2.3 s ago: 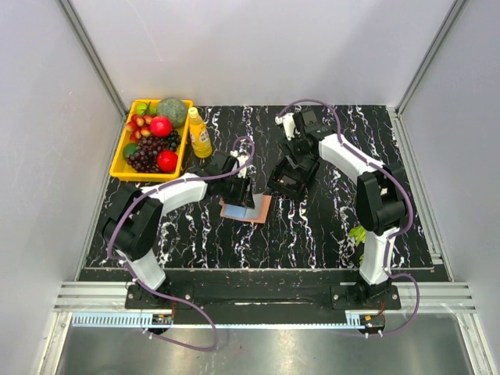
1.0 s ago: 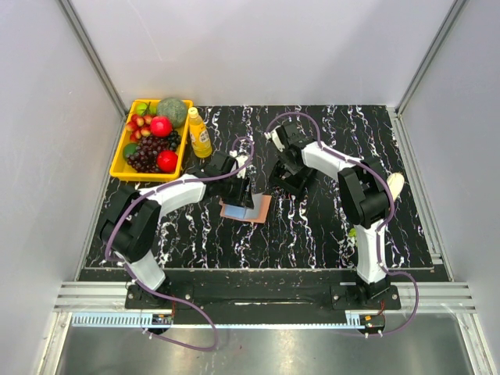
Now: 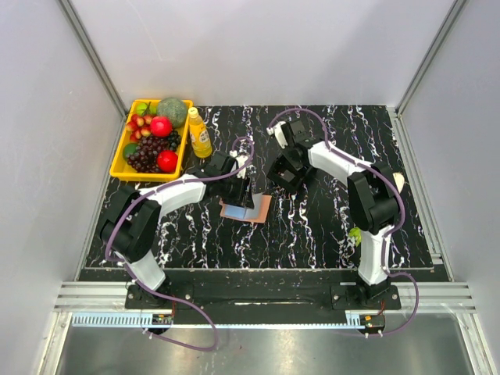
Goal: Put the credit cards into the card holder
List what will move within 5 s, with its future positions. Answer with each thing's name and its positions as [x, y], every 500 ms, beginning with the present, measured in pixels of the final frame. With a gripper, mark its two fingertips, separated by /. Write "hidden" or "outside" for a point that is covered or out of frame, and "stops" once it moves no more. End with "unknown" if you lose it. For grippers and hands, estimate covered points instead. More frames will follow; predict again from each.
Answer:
black card tray: [293, 166] [292, 164] [293, 162] [296, 160] [298, 160] [300, 164] [302, 168] [302, 171] [302, 171] [301, 169] [301, 165]
black credit card: [289, 173] [288, 171] [289, 169] [292, 167] [294, 167] [296, 170] [298, 174] [299, 177] [298, 176] [298, 174] [298, 171]

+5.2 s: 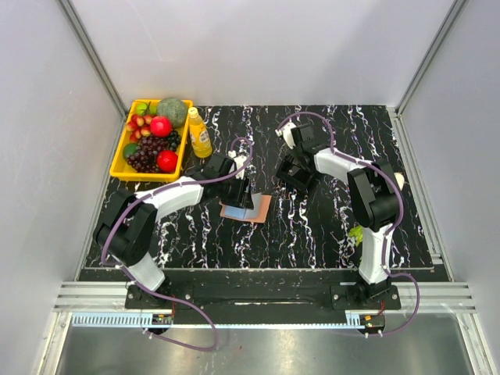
black credit card: [298, 170] [298, 169] [298, 169] [298, 169] [298, 169] [299, 166] [300, 160] [284, 159] [250, 186] [252, 202] [255, 207]
left gripper: [253, 209]/[243, 208] [253, 209]/[243, 208] [253, 209]/[243, 208] [253, 209]/[243, 208] [253, 209]/[243, 208] [253, 208]/[243, 207] [252, 206]/[241, 206] [236, 199]/[229, 204] [231, 201]/[225, 206] [232, 207]/[226, 211] [234, 208]/[227, 212]
right gripper: [296, 164]/[305, 172] [297, 162]/[305, 170] [297, 163]/[305, 171] [296, 163]/[305, 171] [296, 166]/[304, 174] [298, 164]/[305, 170] [300, 157]/[306, 161] [289, 162]/[292, 166] [248, 185]/[252, 189] [250, 202]/[253, 205] [252, 207]/[254, 210]

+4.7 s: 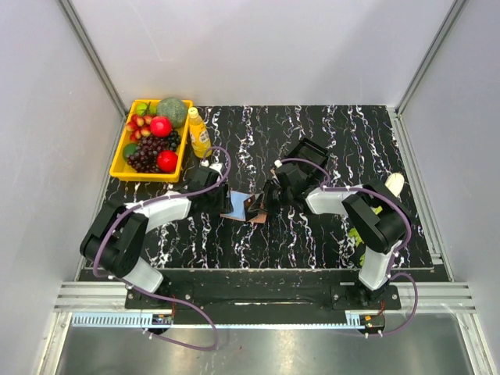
black credit card: [253, 207] [255, 206] [260, 202] [261, 202] [261, 202] [260, 202] stops
left gripper: [233, 209]/[226, 213] [235, 207]/[228, 211] [233, 212]/[224, 216] [240, 200]/[233, 204] [242, 201]/[236, 204] stops

